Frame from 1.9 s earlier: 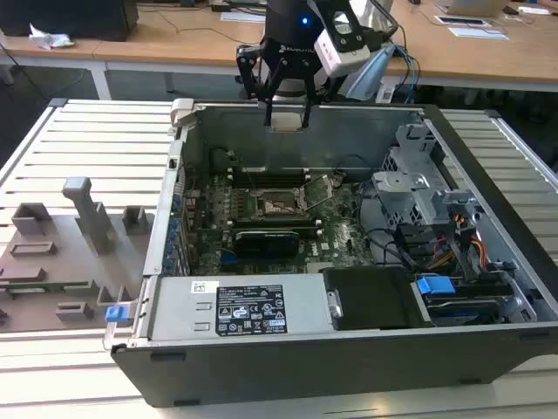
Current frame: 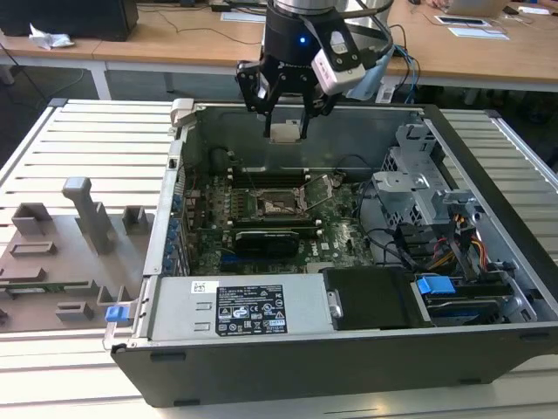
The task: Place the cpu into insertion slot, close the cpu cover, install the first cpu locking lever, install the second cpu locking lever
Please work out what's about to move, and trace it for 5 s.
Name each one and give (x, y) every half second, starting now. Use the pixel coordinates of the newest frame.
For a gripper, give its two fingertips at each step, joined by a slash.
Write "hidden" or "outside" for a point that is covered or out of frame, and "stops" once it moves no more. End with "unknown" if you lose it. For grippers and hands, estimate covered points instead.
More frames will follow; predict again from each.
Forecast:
silver square CPU chip: (285, 134) (284, 136) (284, 139) (284, 141) (284, 145) (284, 147) (284, 149) (291, 146) (296, 146) stops
gripper: (300, 137)/(270, 136) (300, 140)/(270, 139) (299, 143)/(270, 142) (299, 146)/(270, 145) (299, 149)/(269, 148) (298, 152)/(269, 151) (300, 152)/(272, 151) (306, 149)/(278, 148) (311, 149)/(283, 148) stops

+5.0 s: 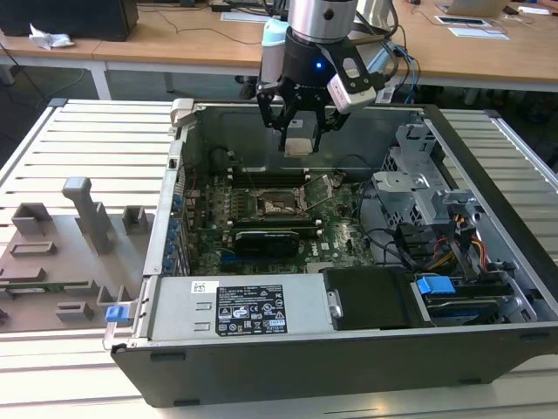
silver square CPU chip: (298, 148) (298, 150) (297, 152) (297, 154) (296, 157) (296, 159) (296, 161) (296, 163) (296, 165) stops
gripper: (312, 151)/(284, 150) (312, 153)/(284, 152) (312, 154)/(284, 154) (311, 157)/(284, 156) (311, 159)/(284, 159) (310, 162)/(283, 161) (310, 164)/(283, 163) (310, 166)/(283, 165) (309, 168)/(283, 167) stops

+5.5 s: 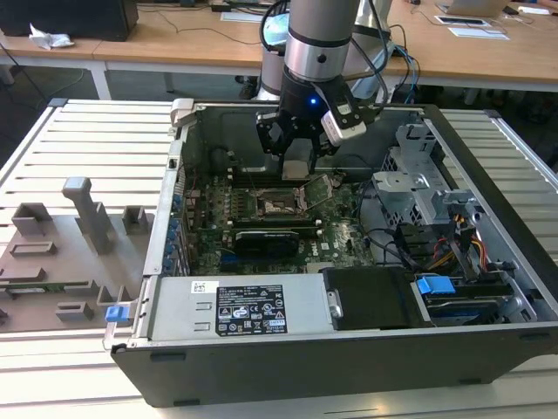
gripper: (309, 173)/(282, 172) (309, 175)/(282, 174) (308, 176)/(282, 175) (309, 176)/(282, 175) (309, 178)/(283, 176) (309, 179)/(283, 176) (310, 180)/(284, 176) stops

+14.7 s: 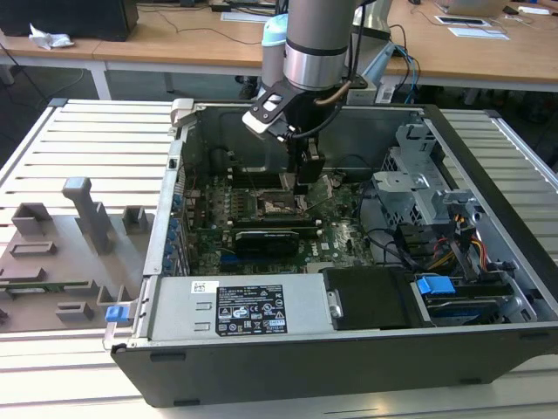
silver square CPU chip: (294, 181) (294, 181) (294, 181) (294, 181) (294, 181) (294, 181) (294, 181) (294, 181) (293, 182) (289, 183) (284, 187)
gripper: (300, 194)/(295, 176) (300, 194)/(295, 176) (299, 194)/(295, 176) (299, 194)/(296, 176) (298, 194)/(296, 177) (298, 195)/(296, 177) (298, 195)/(296, 177) (300, 195)/(295, 177) (300, 195)/(294, 177) (295, 197)/(290, 179) (288, 201)/(285, 183)

